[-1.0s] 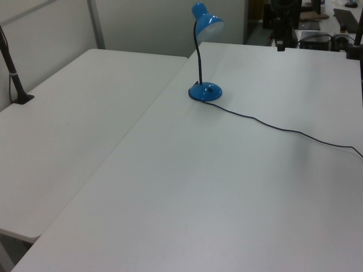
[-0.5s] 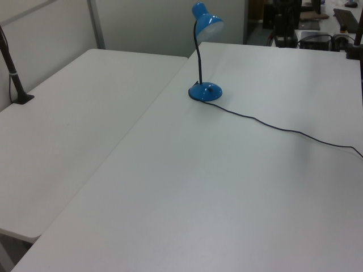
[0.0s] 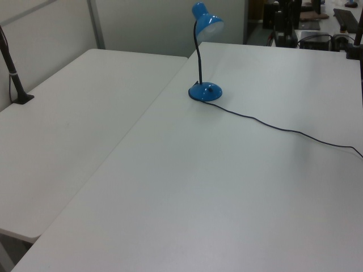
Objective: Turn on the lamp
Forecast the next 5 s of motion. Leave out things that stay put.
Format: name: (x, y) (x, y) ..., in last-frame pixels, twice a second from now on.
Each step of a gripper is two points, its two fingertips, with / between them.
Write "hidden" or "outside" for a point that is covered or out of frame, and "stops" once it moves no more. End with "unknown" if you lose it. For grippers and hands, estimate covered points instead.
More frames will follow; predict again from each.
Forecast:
gripper: (288, 34)/(282, 42) (267, 40)/(265, 41) (240, 50)/(239, 50) (221, 74)/(221, 74) (213, 84)/(213, 84) (214, 87)/(214, 87) (212, 87)/(212, 87) (210, 87)/(210, 87) (209, 87)/(209, 87) stops

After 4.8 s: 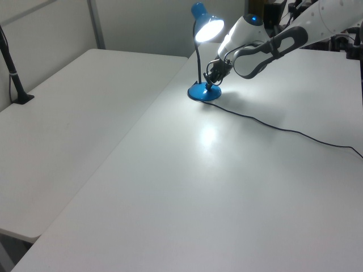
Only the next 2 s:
gripper: (208, 87)/(208, 87) (207, 81)/(207, 81) (217, 79)/(217, 79) (256, 60)/(251, 63) (285, 41)/(276, 49)

